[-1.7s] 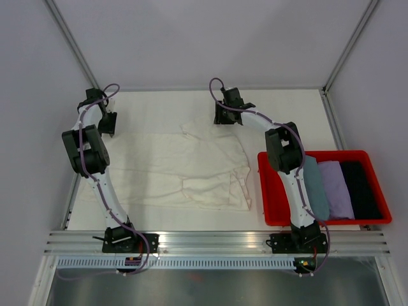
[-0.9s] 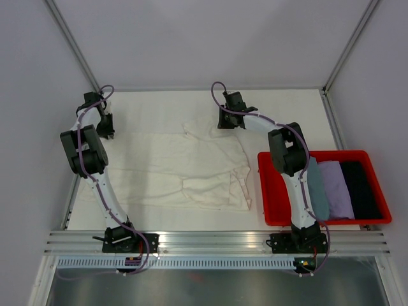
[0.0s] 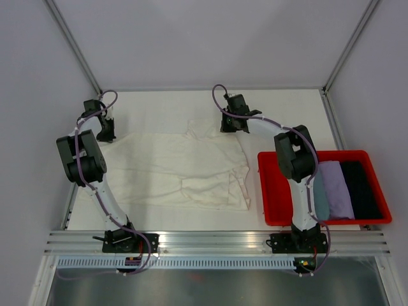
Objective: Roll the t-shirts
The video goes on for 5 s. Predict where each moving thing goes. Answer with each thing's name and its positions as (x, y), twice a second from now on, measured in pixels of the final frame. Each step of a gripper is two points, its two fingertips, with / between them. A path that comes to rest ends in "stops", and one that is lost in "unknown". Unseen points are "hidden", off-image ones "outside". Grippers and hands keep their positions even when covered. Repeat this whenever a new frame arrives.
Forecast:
white t-shirt: (173, 167) (171, 171) (170, 177) (170, 181) (170, 181) (170, 181) (170, 181) (170, 181) (170, 181) (170, 181) (170, 177)
robot's left gripper: (112, 141)/(112, 141) (109, 138)/(109, 138) (104, 151)/(104, 151) (95, 161)/(105, 161) (104, 145)/(116, 147) (103, 143)/(116, 144) (111, 154)/(111, 154) (105, 150)/(114, 151) (109, 149)/(117, 151) (115, 153)/(115, 153) (111, 139)/(111, 139)
robot's right gripper: (221, 130)/(221, 130) (223, 139)/(223, 139) (233, 157)/(233, 157) (235, 173)/(235, 173) (235, 174)/(235, 174) (234, 173)/(234, 173) (234, 174)/(234, 174) (235, 173)/(235, 173) (235, 174)/(235, 174) (236, 174)/(236, 174) (235, 141)/(235, 141)

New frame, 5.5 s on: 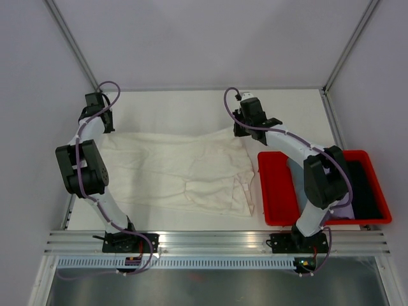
white t-shirt: (170, 171) (170, 175) (170, 178) stops
robot's left gripper: (106, 131)/(106, 131) (109, 141)/(109, 141) (104, 155)/(104, 155) (102, 157)/(102, 157) (101, 160)/(102, 160) (91, 155)/(99, 155) (96, 153)/(99, 153) (140, 133)/(147, 135) (197, 142)/(202, 146) (203, 144)/(208, 147) (205, 151)/(205, 151)
robot's right gripper: (235, 130)/(235, 130) (241, 147)/(241, 147) (238, 164)/(238, 164) (236, 167)/(236, 167) (237, 172)/(237, 172) (231, 163)/(240, 160) (232, 150)/(238, 149) (234, 150)/(241, 150) (237, 151)/(242, 151) (238, 155)/(242, 155) (240, 155)/(241, 155)

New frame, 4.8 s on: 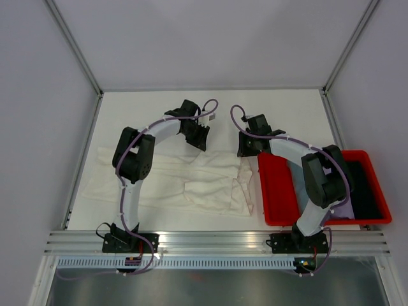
robot's left gripper: (204, 149)/(206, 150) (204, 150)/(204, 150) (204, 154)/(204, 154) (198, 169)/(198, 169) (194, 182)/(194, 182) (191, 185)/(191, 187) (185, 186)/(186, 193) (169, 167)/(175, 176) (135, 163)/(143, 166) (135, 162)/(143, 165) (124, 160)/(133, 162)
robot's right gripper: (238, 155)/(242, 155) (239, 155)/(239, 155) (240, 157)/(240, 157) (234, 175)/(234, 175) (233, 188)/(233, 188) (229, 193)/(233, 193) (226, 180)/(233, 178) (220, 179)/(220, 179) (215, 196)/(215, 196) (184, 161)/(184, 161) (179, 161)/(179, 161)

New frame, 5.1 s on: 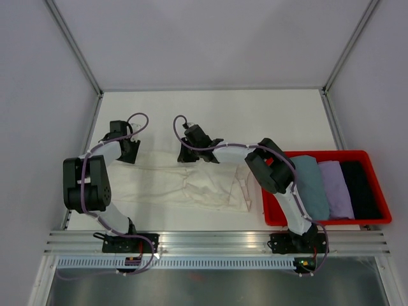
white t-shirt: (169, 178) (169, 174) (170, 172) (170, 165) (168, 162) (166, 156) (167, 153) (172, 156) (176, 153) (184, 146) (187, 144)
robot's left gripper: (125, 160)/(133, 161) (125, 156)/(133, 158) (112, 153)/(122, 154) (98, 159)/(108, 159) (97, 163)/(109, 163) (96, 166)/(106, 167) (114, 178)/(122, 180) (118, 180)/(128, 184) (116, 182)/(126, 185) (122, 186)/(132, 188) (120, 183)/(130, 186)
robot's right gripper: (179, 160)/(179, 160) (195, 146)/(195, 146) (222, 144)/(222, 144) (227, 143)/(227, 143) (229, 131)/(229, 131) (233, 156)/(233, 156) (227, 114)/(227, 114) (232, 122)/(237, 124) (232, 125)/(232, 125) (230, 100)/(234, 103) (224, 143)/(232, 146)

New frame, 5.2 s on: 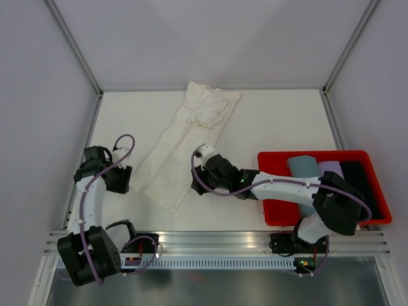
white t-shirt: (187, 145) (187, 145) (187, 145) (198, 152) (201, 156) stops
robot's left gripper: (117, 186)/(128, 189) (114, 190)/(126, 193) (114, 190)/(126, 193) (122, 175)/(134, 180) (156, 180)/(160, 189) (163, 209)/(163, 212) (172, 212)/(171, 216) (173, 205)/(167, 221) (171, 212)/(164, 225) (172, 215)/(170, 219) (173, 217)/(173, 217)
robot's right gripper: (192, 185)/(201, 179) (163, 219)/(166, 207) (171, 205)/(171, 205) (203, 217)/(203, 217) (209, 219)/(214, 211) (218, 189)/(218, 189) (228, 195)/(228, 195) (224, 190)/(232, 178) (230, 229)/(227, 218) (224, 223)/(224, 222) (225, 216)/(225, 216)

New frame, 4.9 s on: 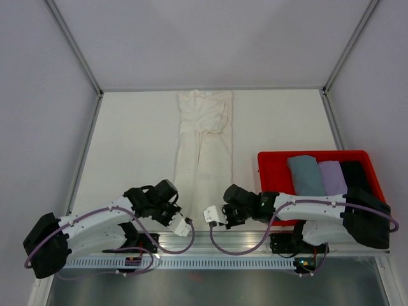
white t-shirt: (204, 158) (205, 153) (205, 151) (205, 150) (205, 150) (205, 150) (205, 150) (205, 150) (205, 150) (205, 150) (203, 153)
robot's left gripper: (172, 216)/(172, 216) (174, 209)/(174, 209) (174, 203)/(174, 203) (176, 197)/(176, 197) (176, 185)/(175, 192) (178, 188)/(176, 197) (180, 200)/(178, 205) (180, 197)/(177, 208) (178, 197)/(174, 208) (180, 200)/(180, 200) (178, 208)/(178, 208)
robot's right gripper: (224, 220)/(224, 220) (226, 210)/(226, 210) (228, 201)/(228, 201) (229, 197)/(230, 193) (223, 189)/(223, 189) (221, 199)/(221, 199) (225, 199)/(225, 199) (225, 189)/(225, 189) (227, 205)/(227, 200) (228, 207)/(228, 206) (231, 212)/(231, 212)

